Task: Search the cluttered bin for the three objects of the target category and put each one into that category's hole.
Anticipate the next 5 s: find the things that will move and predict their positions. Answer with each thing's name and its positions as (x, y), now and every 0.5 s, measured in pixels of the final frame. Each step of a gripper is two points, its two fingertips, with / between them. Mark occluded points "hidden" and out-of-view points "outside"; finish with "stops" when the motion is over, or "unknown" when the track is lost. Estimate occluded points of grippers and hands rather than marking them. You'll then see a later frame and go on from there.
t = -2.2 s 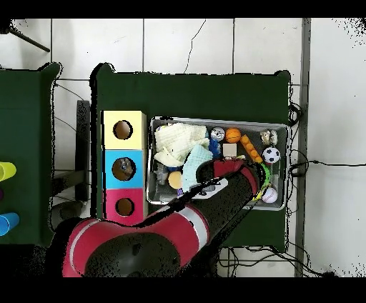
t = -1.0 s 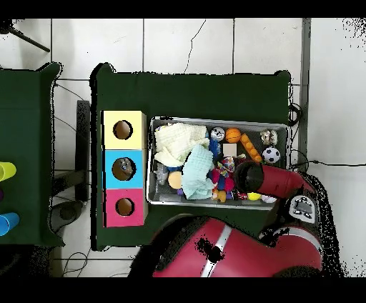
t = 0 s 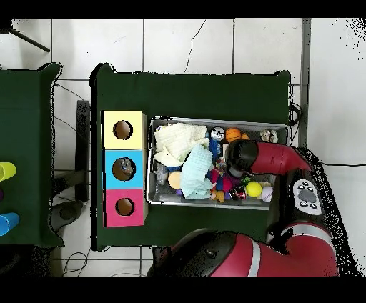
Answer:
crushed can: (269, 137) (269, 137) (269, 137) (269, 137) (272, 138) (275, 138) (277, 138) (274, 138) stops
green spiky ball: (243, 171) (240, 162) (240, 148) (242, 147) (251, 145) (258, 141) (261, 137) (250, 146) (248, 151) stops
long orange toy brick: (250, 148) (251, 148) (252, 146) (252, 146) (258, 147) hidden hidden hidden (257, 162) stops
gripper: (244, 167)/(244, 167) (247, 159)/(247, 159) (236, 143)/(236, 143) (240, 143)/(240, 143) (253, 144)/(253, 144) (261, 137)/(261, 137) (260, 129)/(269, 133) (250, 138)/(260, 143) (246, 144)/(255, 148) (240, 142)/(251, 145) (240, 146)/(251, 149)

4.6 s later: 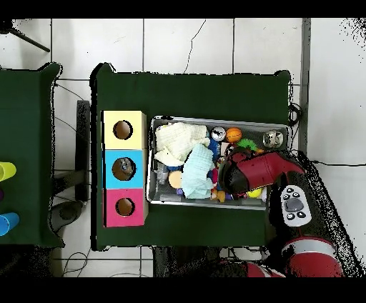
light blue cloth: (197, 172) (197, 172) (197, 172) (195, 172) (192, 171) (190, 169) (190, 167) (193, 166) (198, 166) (201, 166) (203, 166)
small orange basketball: (234, 135) (234, 135) (234, 135) (234, 135) (234, 135) (233, 135) (234, 135) (240, 136) (249, 136) (259, 137) (267, 136)
silver can: (218, 134) (218, 134) (218, 134) (218, 134) (218, 134) (218, 134) (219, 133) (225, 133) (234, 134) (244, 135) (253, 134)
crushed can: (273, 138) (273, 138) (273, 138) (273, 138) (273, 138) (273, 138) (273, 138) (273, 138) (274, 138) (276, 138) (282, 138)
small soccer ball: hidden (271, 159) (272, 159) (272, 160) (272, 160) (272, 160) (272, 160) (270, 165) (268, 179) (268, 182) hidden
green spiky ball: (246, 149) (246, 149) (246, 150) (246, 150) (246, 150) (246, 150) (246, 150) (251, 151) (261, 154) (265, 156) (272, 157)
long orange toy brick: (257, 163) (257, 163) (257, 164) (257, 164) (256, 164) (256, 164) (256, 164) (257, 166) (260, 169) (259, 173) hidden
wooden cube: (228, 149) (228, 149) (228, 149) (228, 149) (228, 149) (228, 149) (228, 149) (235, 150) (248, 150) (254, 150) (261, 151)
blue spiky ball: (212, 148) (212, 148) (212, 148) (212, 148) (211, 147) (210, 145) (212, 144) (218, 144) (229, 144) (236, 143) (246, 141)
gripper: (240, 142)/(250, 145) (240, 148)/(251, 151) (233, 156)/(243, 161) (216, 159)/(225, 164) (203, 155)/(211, 159) (203, 150)/(212, 153) (206, 142)/(216, 146) (216, 145)/(226, 149) (233, 142)/(242, 146) (239, 141)/(248, 144) (251, 138)/(261, 143)

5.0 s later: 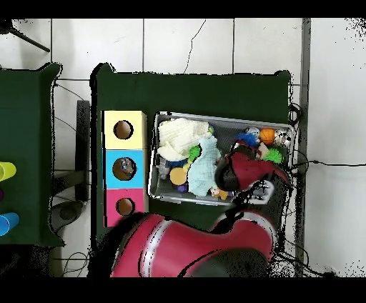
light blue cloth: (203, 166) (204, 164) (204, 164) (204, 164) (203, 164) (200, 164) (200, 165) (200, 166) (198, 167) (197, 167) (195, 168)
small orange basketball: (267, 136) (279, 138) (279, 138) (279, 138) (276, 137) stops
silver can: (253, 134) (264, 134) (263, 134) stops
crushed can: (282, 138) (281, 159) (278, 156) stops
green spiky ball: (272, 157) hidden hidden hidden hidden hidden hidden hidden hidden hidden (271, 168)
blue spiky ball: (246, 141) (254, 144) (253, 142) (251, 142) (244, 142) (242, 143) (242, 144) stops
multicoloured fabric toy: hidden (231, 164) (229, 165) (228, 165) (226, 162) (220, 163) (220, 164) (221, 165) stops
gripper: (260, 136)/(269, 141) (248, 143)/(257, 148) (247, 142)/(255, 148) (243, 142)/(252, 147) (228, 143)/(238, 147) (220, 146)/(230, 150) (222, 149)/(231, 154) (218, 155)/(226, 161) (217, 158)/(224, 165) (216, 159)/(224, 165) (216, 156)/(225, 160)

